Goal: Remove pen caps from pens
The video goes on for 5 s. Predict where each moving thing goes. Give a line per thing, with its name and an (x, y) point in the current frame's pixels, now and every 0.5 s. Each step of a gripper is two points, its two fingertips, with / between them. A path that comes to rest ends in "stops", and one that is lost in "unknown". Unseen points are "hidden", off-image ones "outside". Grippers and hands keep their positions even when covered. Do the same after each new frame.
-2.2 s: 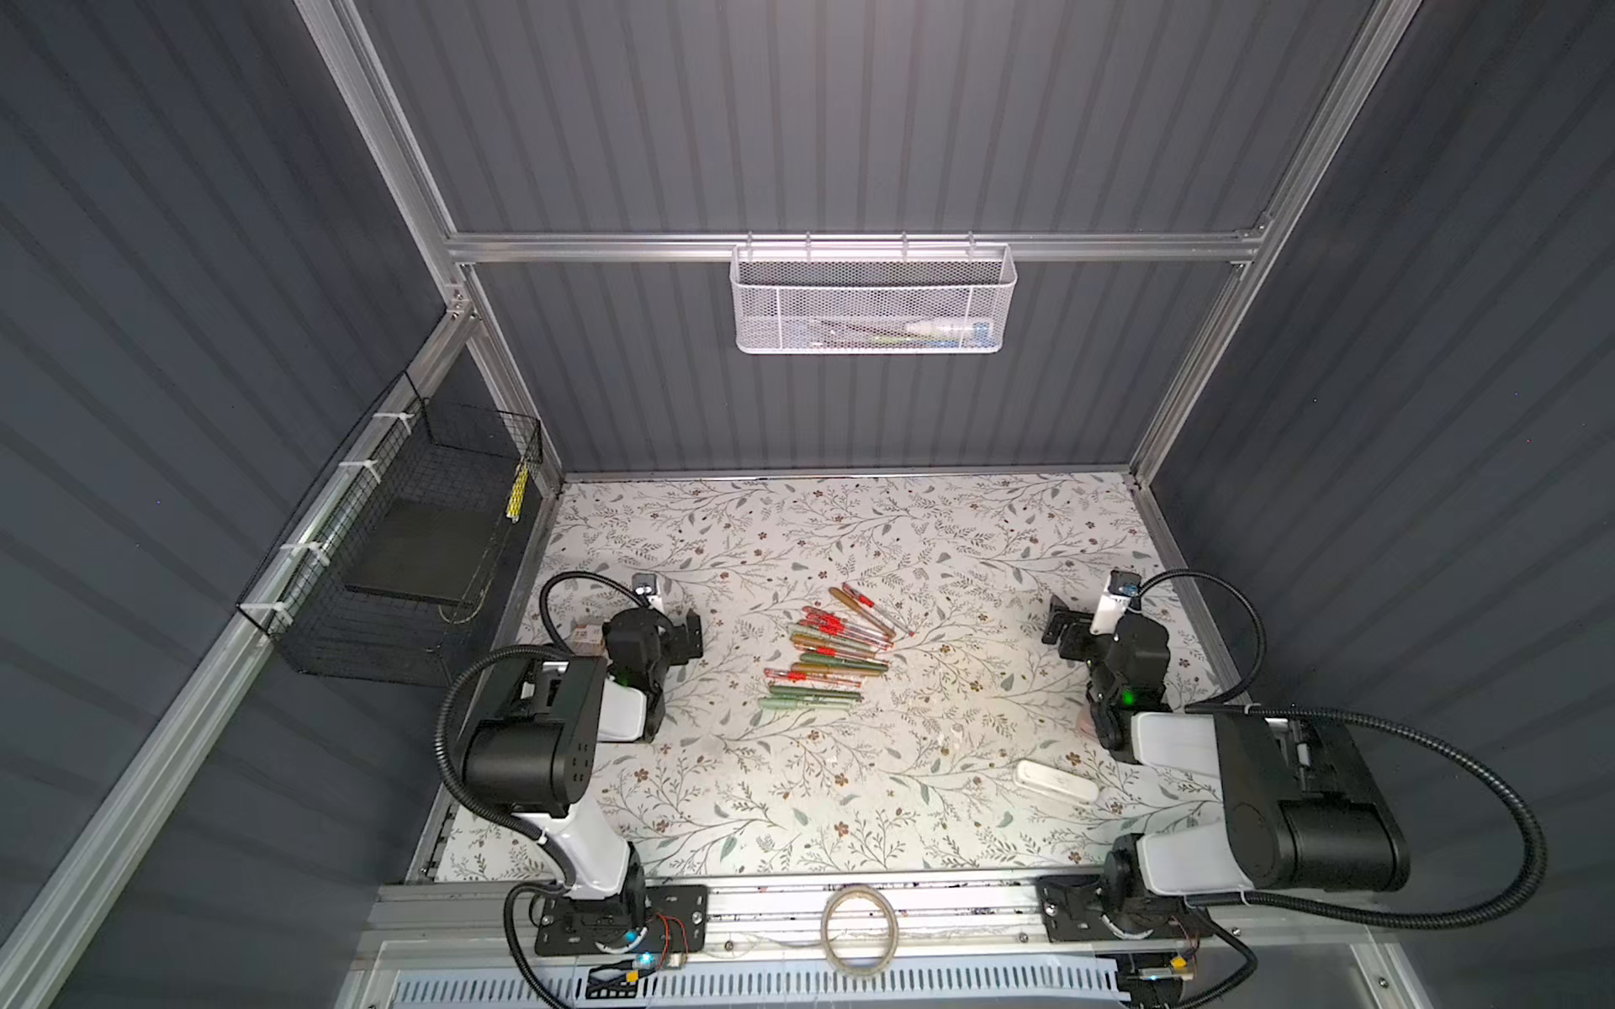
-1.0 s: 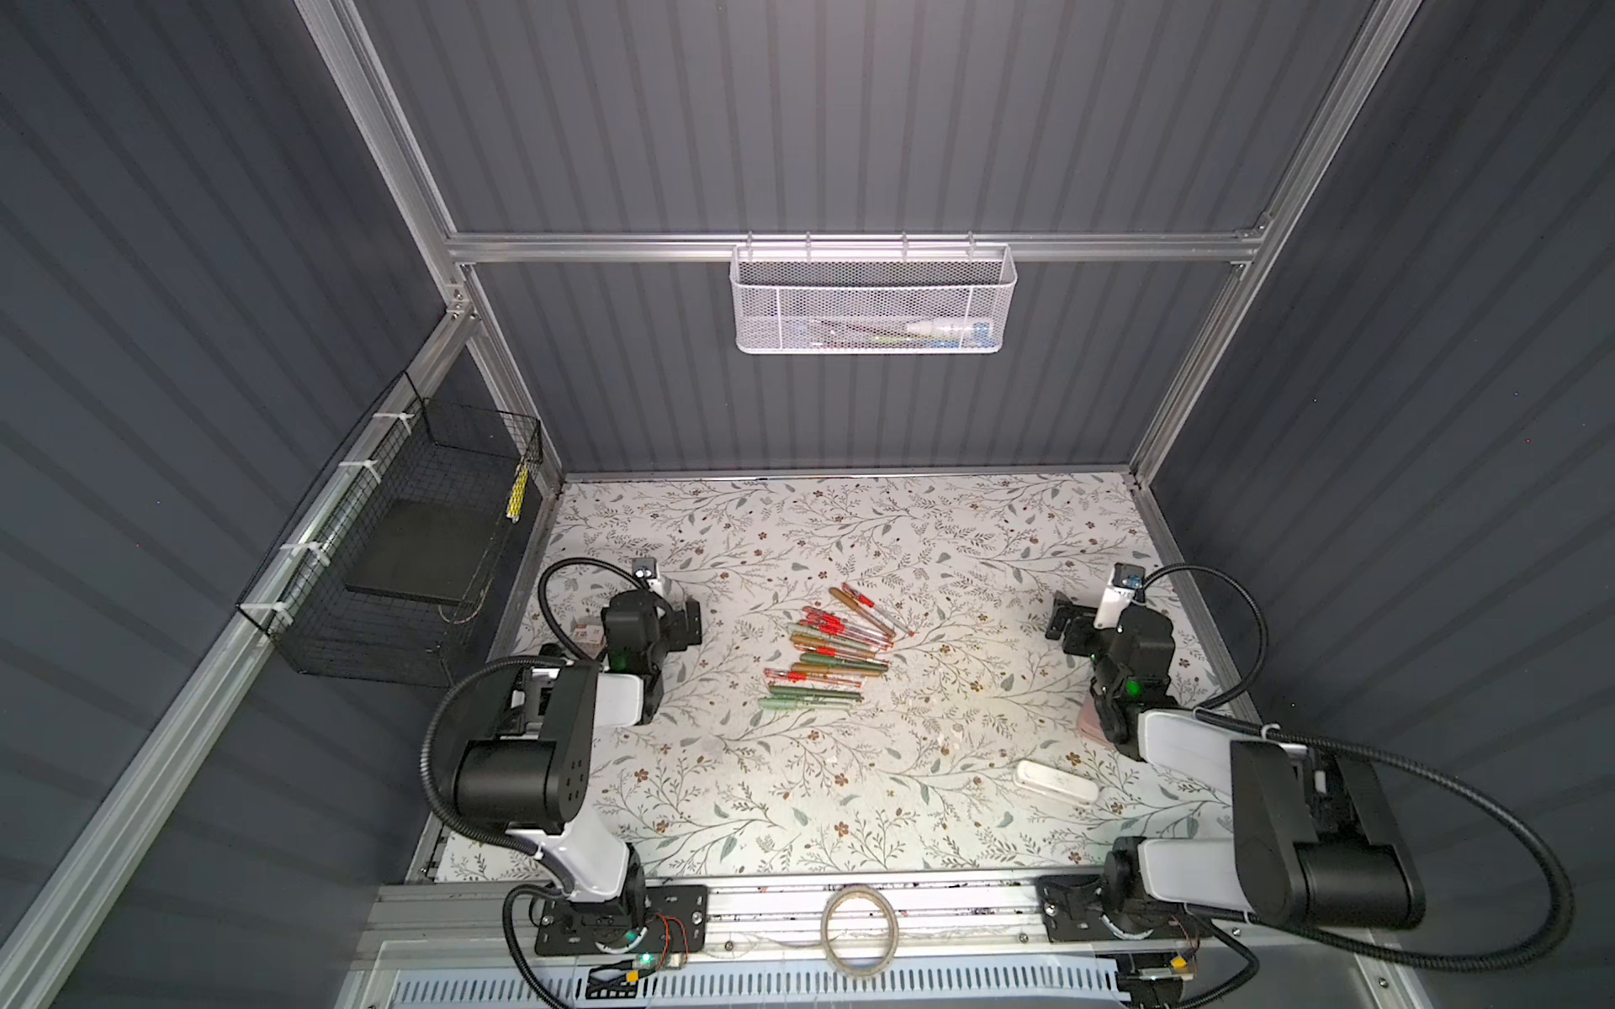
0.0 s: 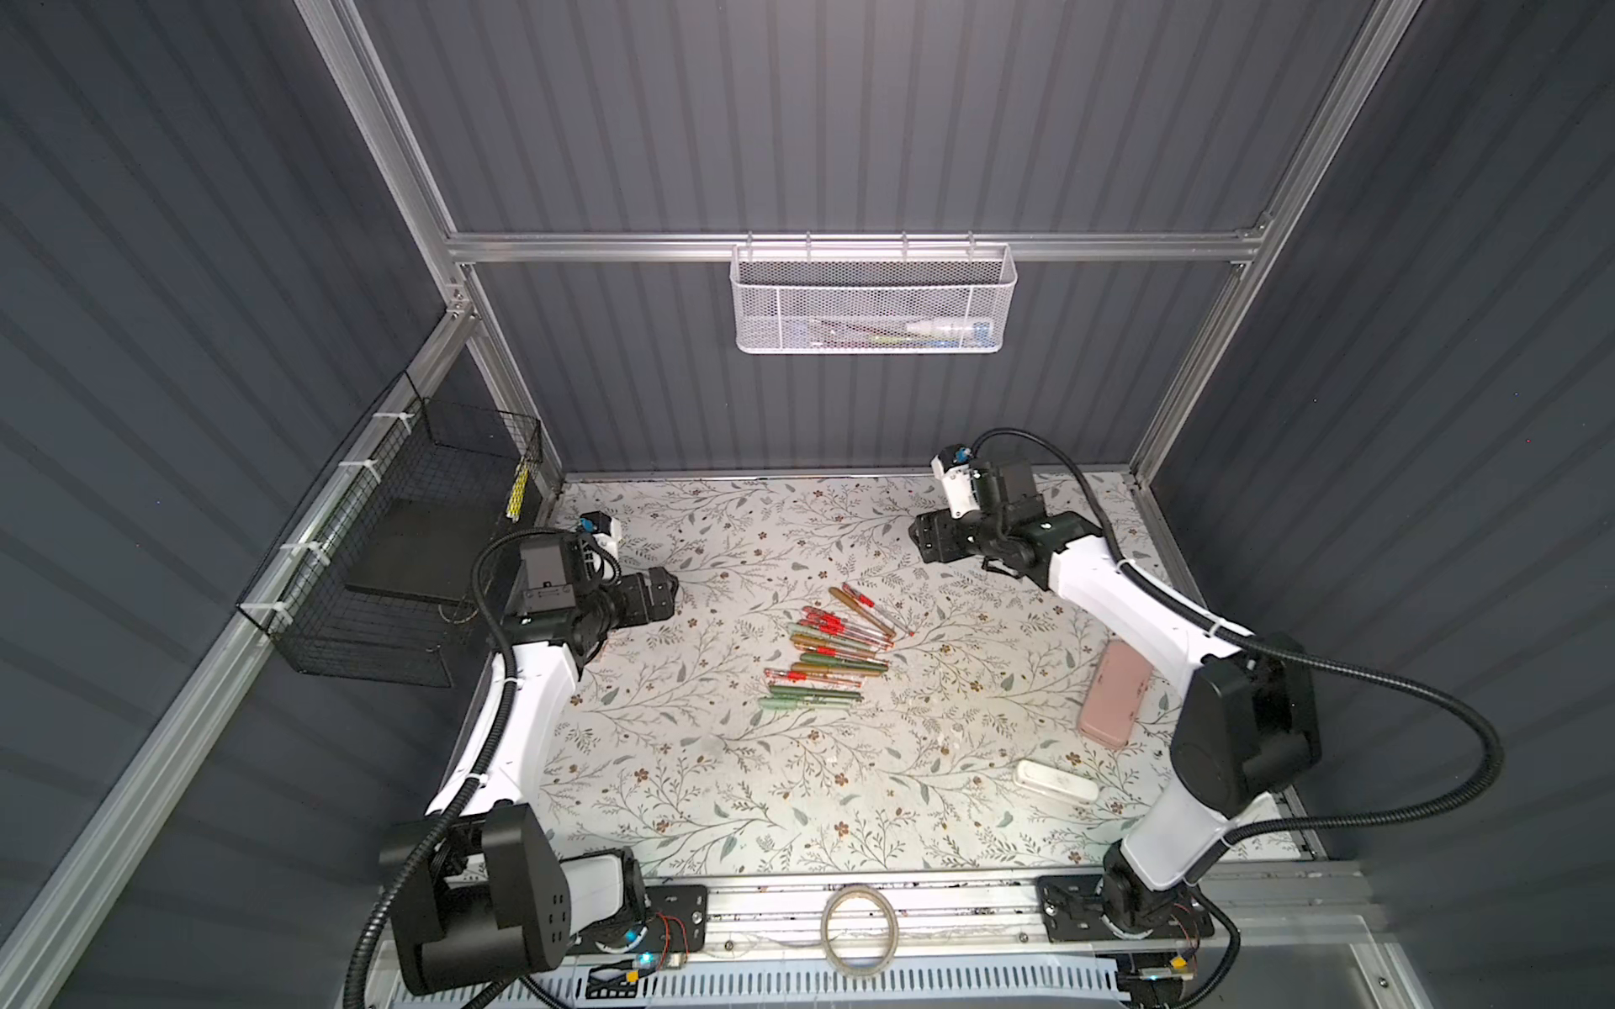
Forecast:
red pen: (878, 610) (878, 610) (878, 610) (878, 610) (879, 610) (881, 605) (883, 585) (864, 560) (836, 553) (803, 570) (789, 576)
red pen cap: (850, 590) (850, 590) (850, 590) (850, 590) (850, 590) hidden hidden hidden (836, 506) (798, 521) (782, 532)
robot's left gripper: (616, 591)/(673, 582) (613, 584)/(669, 573) (603, 585)/(658, 572) (601, 586)/(655, 571) (598, 587)/(652, 572) (596, 585)/(650, 570) (606, 582)/(657, 568) (681, 504)/(717, 502) (748, 516)/(770, 520) (773, 524)/(787, 531) (787, 535)/(794, 538)
robot's right gripper: (907, 533)/(948, 521) (871, 556)/(895, 547) (864, 580)/(879, 573) (858, 588)/(869, 582) (859, 599)/(868, 595) (863, 599)/(870, 595) (869, 577)/(873, 575) (870, 521)/(874, 520) (822, 540)/(824, 540) (792, 557)/(794, 557) (786, 557)/(789, 556)

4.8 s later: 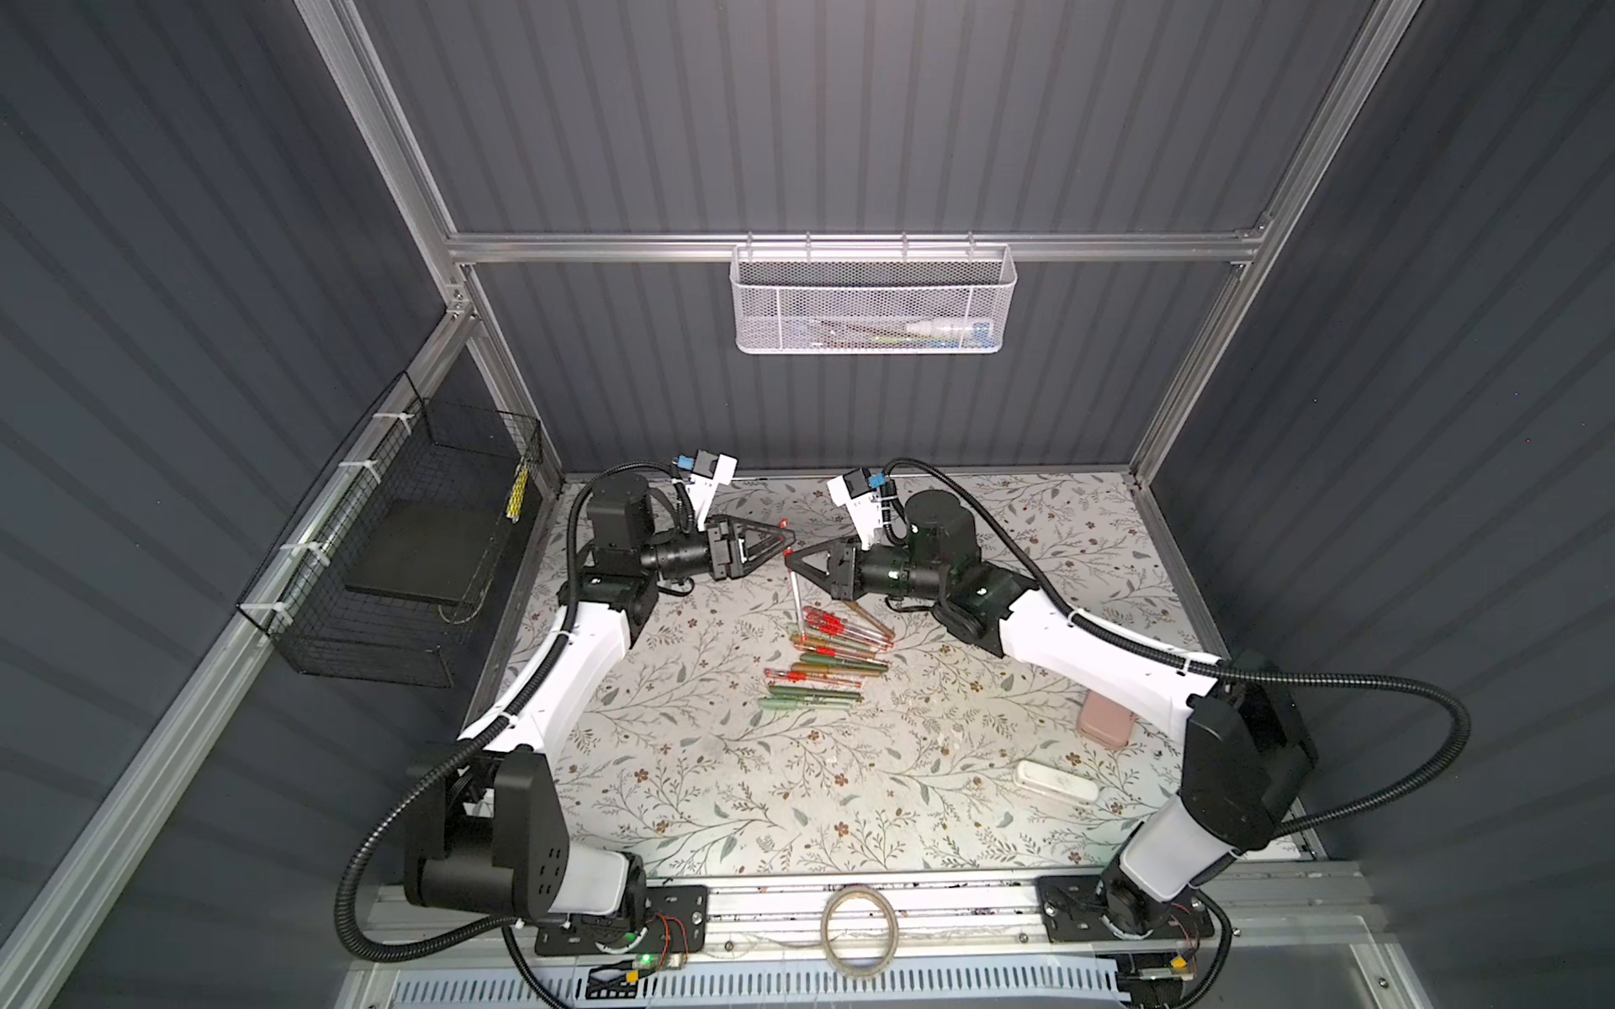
red pen: (792, 578) (785, 573) (787, 574) (791, 582) (795, 605) (813, 671) (840, 653) (951, 605) (977, 600) (996, 600) (994, 603)
red pen cap: (785, 535) (777, 527) (780, 525) (776, 519) (768, 522) (709, 464) (709, 515) hidden (686, 615) stops
robot's left gripper: (783, 532)/(793, 537) (788, 534)/(792, 535) (789, 533)/(790, 534) (787, 530)/(789, 530) (784, 541)/(785, 540) (720, 467)/(722, 467) (709, 519)/(712, 518) (683, 595)/(687, 595) (680, 617)/(684, 617) (673, 620)/(685, 618) (664, 621)/(692, 618)
robot's right gripper: (786, 561)/(789, 561) (780, 558)/(782, 557) (776, 562)/(786, 558) (776, 573)/(778, 572) (782, 589)/(784, 588) (797, 665)/(799, 664) (829, 642)/(831, 641) (944, 599)/(947, 599) (973, 597)/(976, 597) (987, 597)/(990, 597) (988, 592)/(992, 592)

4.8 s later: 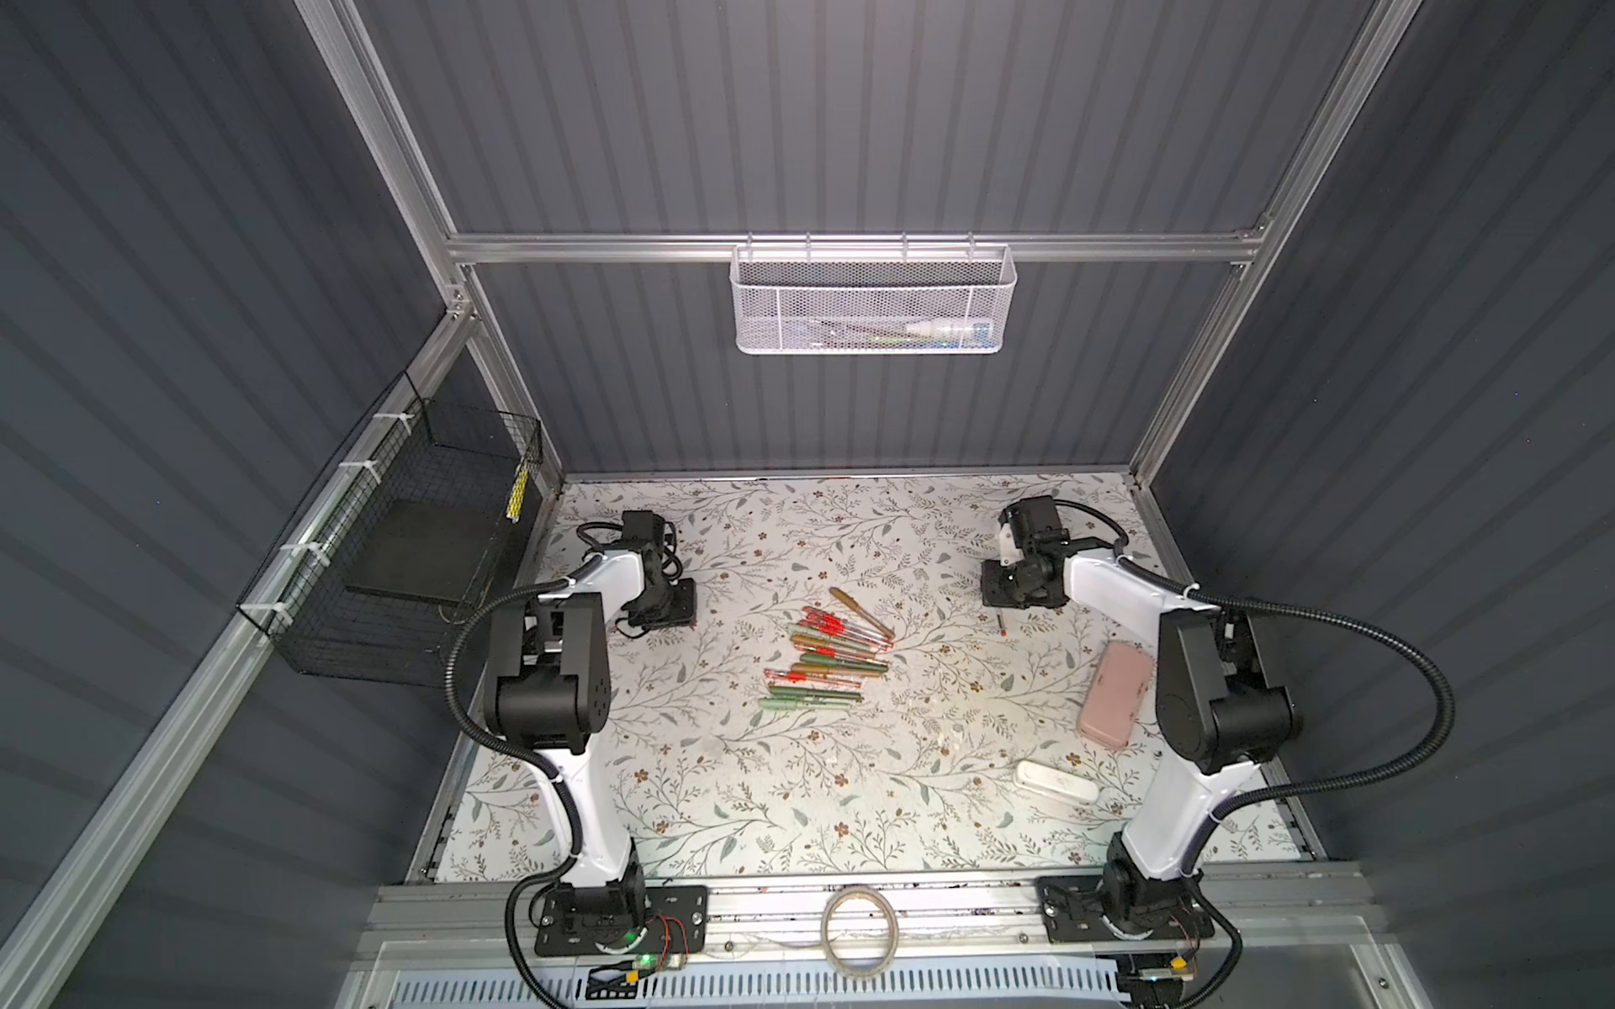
brown pen: (863, 613) (863, 613) (863, 613) (863, 613) (863, 613) (863, 613) (867, 609) (872, 604) (887, 577) (816, 586) (770, 597)
brown pen cap: (843, 598) (843, 598) (843, 598) (843, 598) (843, 598) (843, 598) (847, 594) (855, 585) (874, 555) (801, 566) (755, 571)
robot's left gripper: (671, 620)/(691, 617) (648, 595)/(694, 592) (611, 588)/(667, 578) (604, 585)/(660, 575) (604, 584)/(660, 574) (604, 584)/(660, 574) (604, 584)/(660, 574) (610, 578)/(666, 570) (645, 574)/(698, 572) (693, 573)/(728, 574) (714, 568)/(734, 570)
robot's right gripper: (988, 592)/(992, 592) (989, 592)/(992, 593) (987, 596)/(998, 596) (971, 569)/(990, 568) (873, 577)/(895, 570) (857, 608)/(875, 602) (860, 614)/(873, 608) (871, 608)/(875, 606) (887, 585)/(892, 583) (811, 595)/(815, 593) (755, 606)/(759, 603)

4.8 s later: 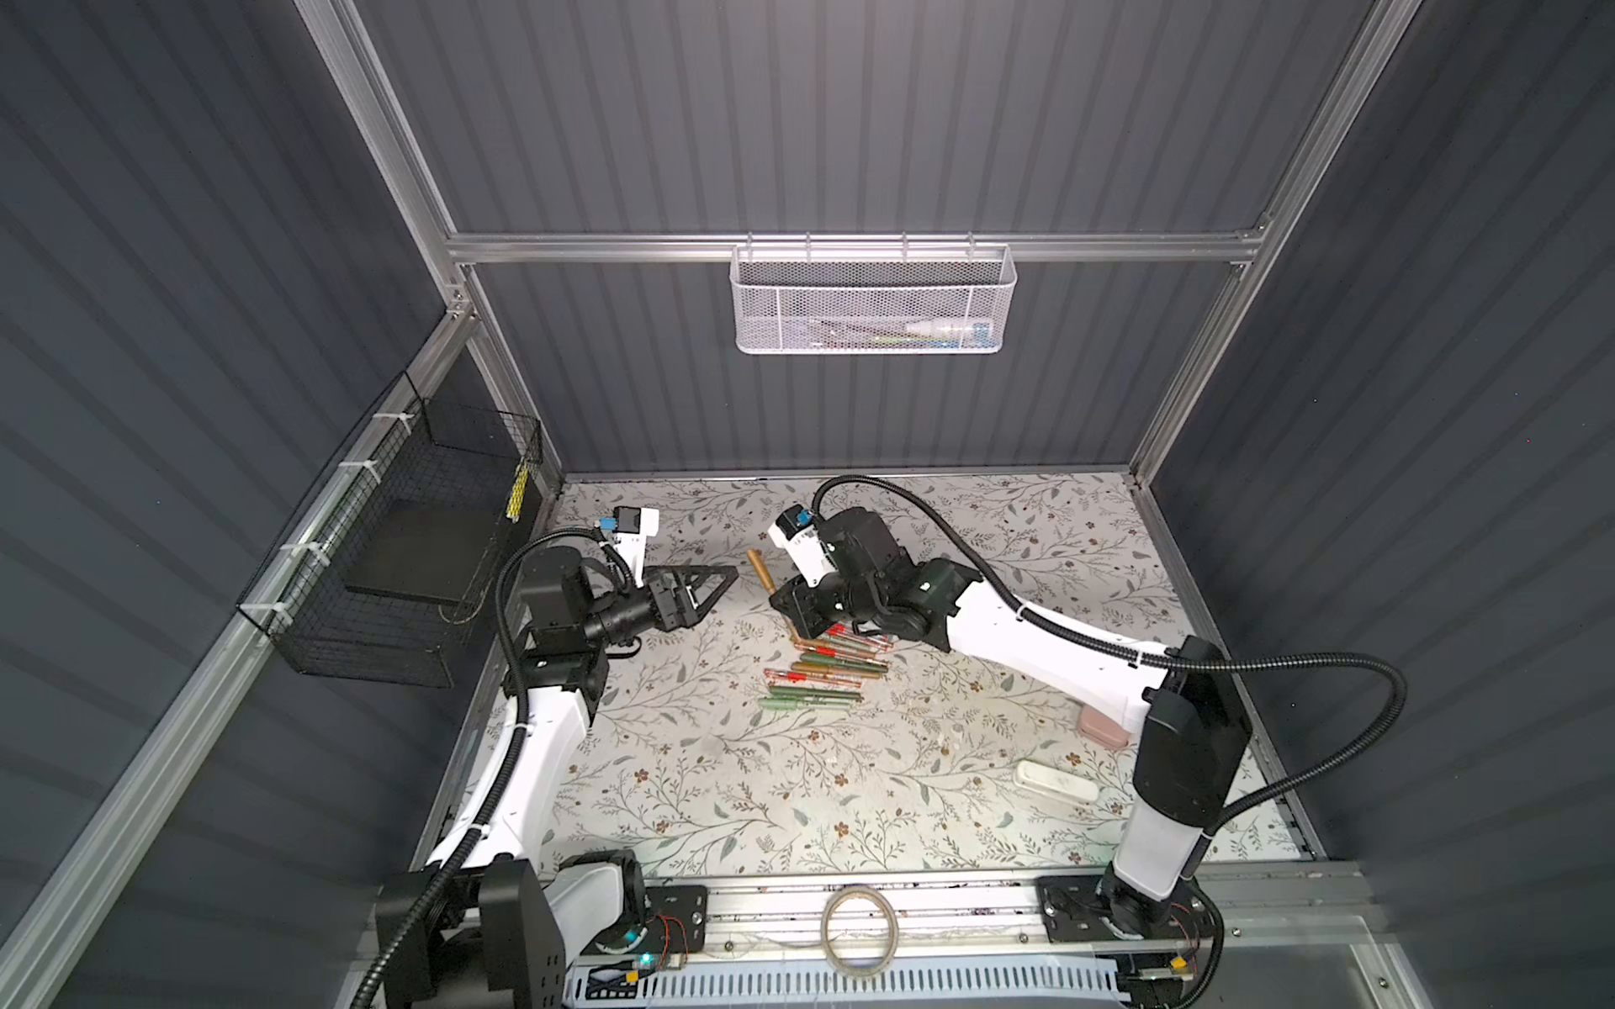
brown pen: (775, 593) (762, 603) (749, 614) (741, 620) (737, 618) (730, 595) (724, 584) (728, 596) (756, 640) (779, 687) (841, 657)
brown pen cap: (760, 568) (748, 577) (736, 587) (728, 592) (724, 590) (716, 568) (709, 556) (713, 565) (712, 569) (663, 523) hidden
robot's left gripper: (710, 569)/(734, 572) (717, 566)/(734, 568) (722, 564)/(729, 564) (724, 563)/(727, 563) (724, 563)/(726, 563) (721, 567)/(731, 567) (723, 567)/(728, 567) (724, 569)/(726, 569) (740, 600)/(742, 600) (668, 529)/(671, 528) (663, 560)/(667, 558)
robot's right gripper: (770, 602)/(774, 599) (743, 609)/(747, 606) (732, 615)/(735, 613) (724, 616)/(734, 608) (719, 621)/(723, 618) (721, 608)/(724, 605) (714, 610)/(718, 608) (715, 614)/(718, 611) (737, 649)/(741, 647) (774, 708)/(777, 706) (827, 660)/(830, 658)

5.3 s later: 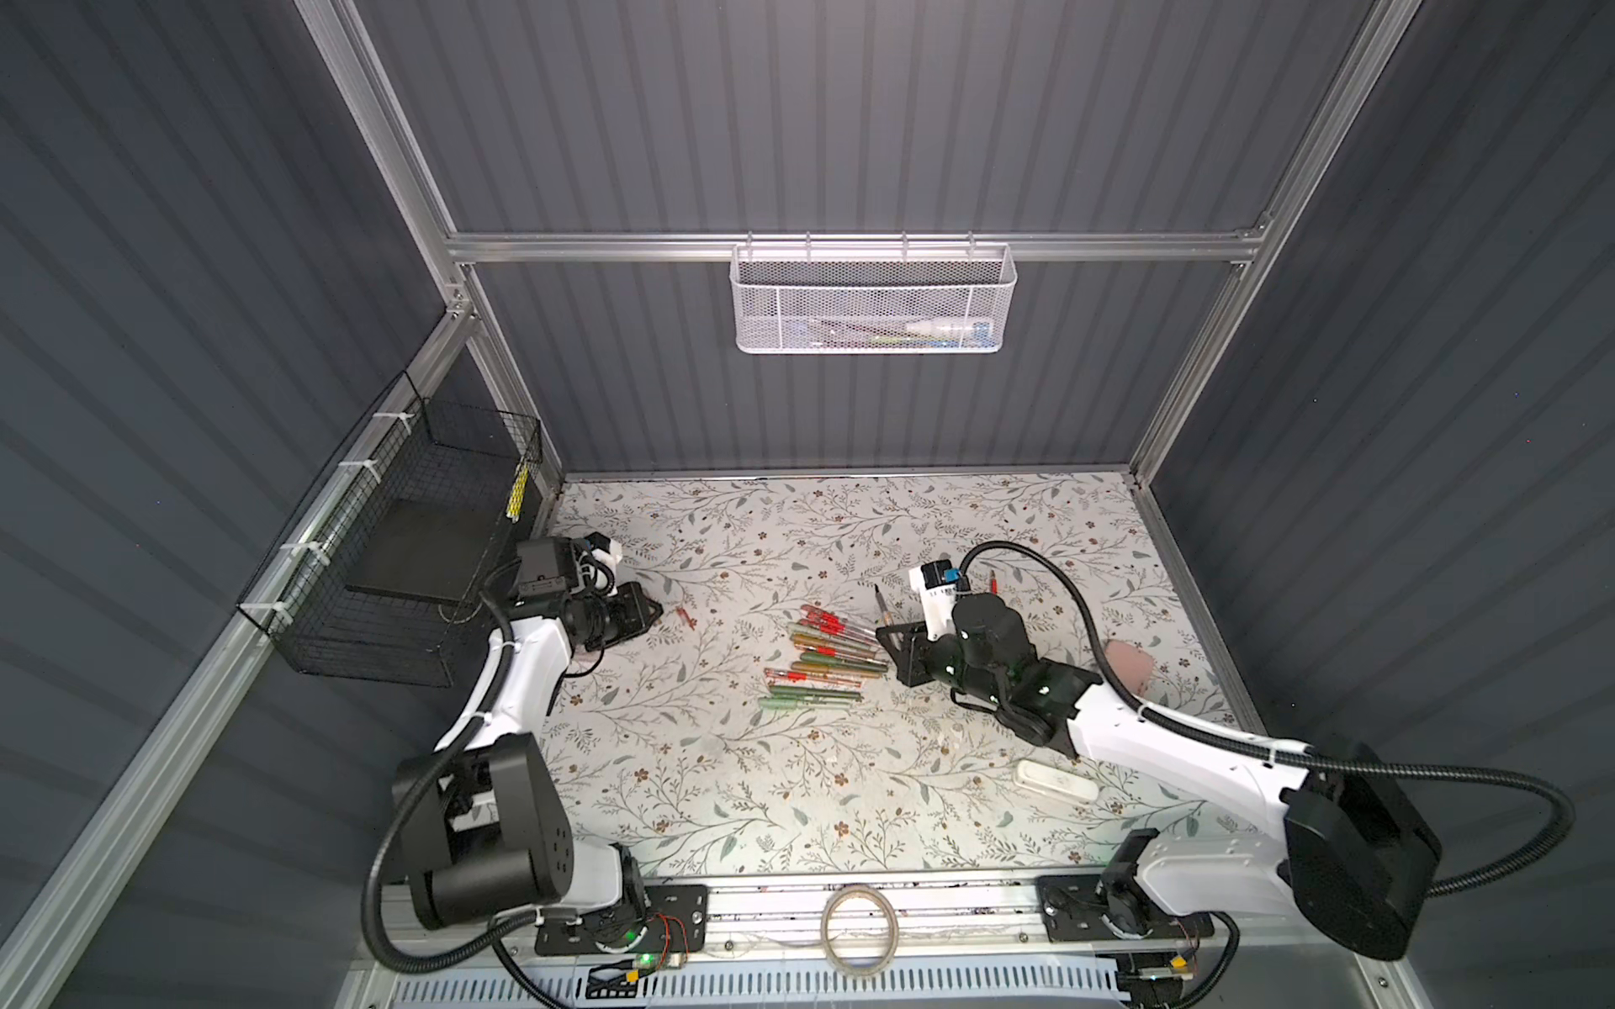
brown pen: (891, 626) (943, 641) (961, 641) (971, 640) (946, 646) stops
robot's left gripper: (653, 614)/(658, 612) (645, 672)/(651, 670) (646, 666)/(659, 659) (626, 647)/(663, 634) (604, 613)/(659, 599) stops
robot's right gripper: (879, 633)/(883, 632) (940, 647)/(944, 646) (951, 647)/(955, 647) (964, 638)/(969, 638) (938, 653)/(942, 653) (925, 646)/(931, 647) (926, 650)/(940, 651) (885, 629)/(901, 625) (841, 639)/(855, 632) (844, 609)/(857, 602) (845, 617)/(854, 612)

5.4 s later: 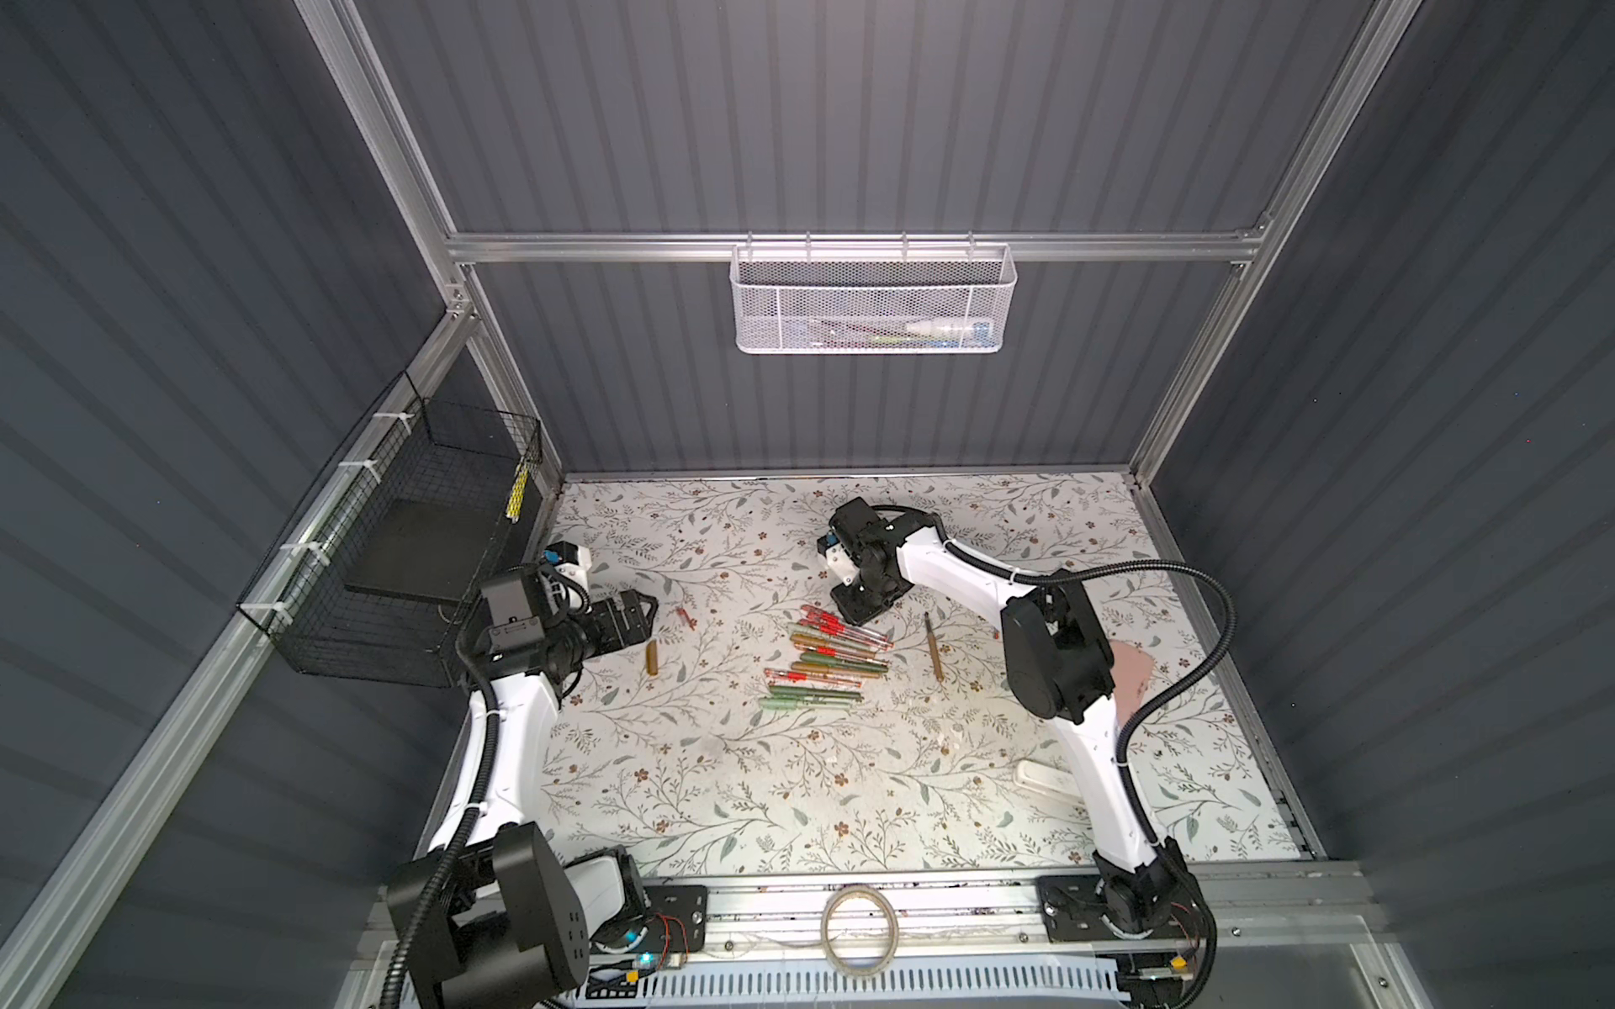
red pen: (848, 623) (850, 615) (858, 608) (866, 585) (850, 562) (802, 573) (765, 587) (755, 595) stops
robot's left gripper: (598, 618)/(652, 603) (598, 618)/(652, 603) (597, 618)/(651, 603) (604, 612)/(655, 598) (646, 538)/(683, 527) (726, 539)/(747, 536) (732, 548)/(751, 546) stops
robot's right gripper: (845, 621)/(854, 615) (846, 619)/(855, 614) (856, 609)/(860, 606) (872, 594)/(874, 592) (842, 567)/(845, 565) (791, 584)/(795, 582) (758, 589)/(761, 588) (750, 600)/(753, 598) (741, 604)/(754, 598) (744, 597)/(751, 595) (736, 613)/(739, 612)

